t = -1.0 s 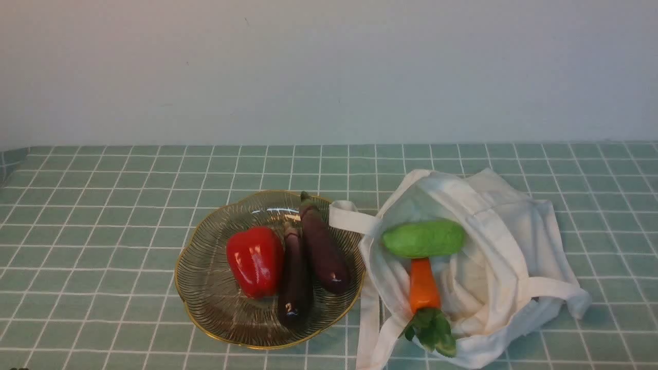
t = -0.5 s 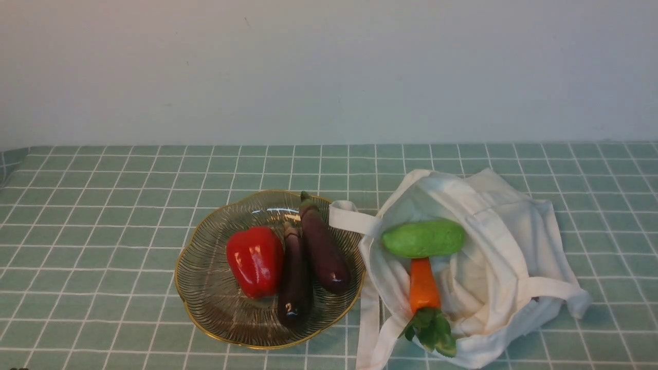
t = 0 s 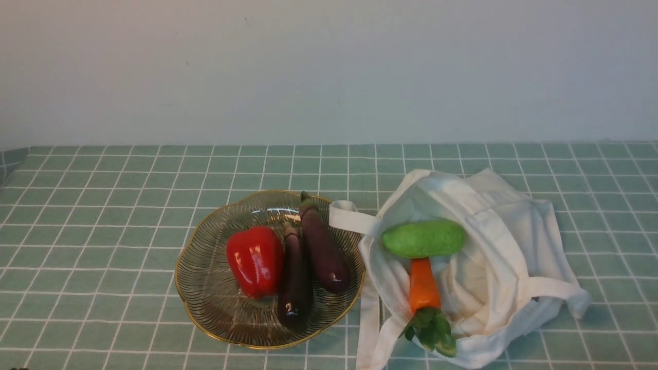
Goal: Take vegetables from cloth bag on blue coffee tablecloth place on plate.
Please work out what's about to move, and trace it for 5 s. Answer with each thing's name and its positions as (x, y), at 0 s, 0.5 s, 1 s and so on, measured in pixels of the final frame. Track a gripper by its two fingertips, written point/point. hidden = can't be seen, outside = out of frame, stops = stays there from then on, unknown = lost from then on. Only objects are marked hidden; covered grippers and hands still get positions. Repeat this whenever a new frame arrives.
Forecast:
green cucumber: (424, 238) (424, 238) (424, 238) (424, 238) (424, 238) (424, 238) (424, 237) (442, 233) (409, 231) (335, 233) (287, 250)
robot's right gripper: outside outside outside outside (616, 289)/(617, 289) (442, 262)/(461, 247) (416, 269)/(429, 223) (427, 258)/(435, 227) (430, 246)/(449, 215) (272, 203)/(303, 193) (243, 229)/(288, 221)

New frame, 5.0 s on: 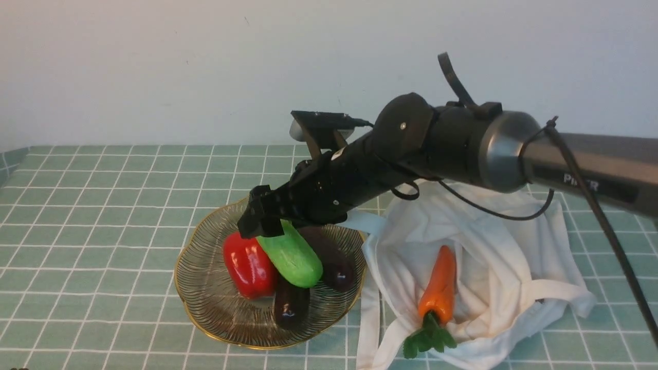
green cucumber: (287, 250) (308, 270) (313, 274) stops
robot's right gripper: (243, 229)/(288, 221) (268, 87)/(309, 68) outside (628, 207)/(629, 207) (575, 283)/(575, 283) (583, 293)/(583, 293) outside outside outside stops

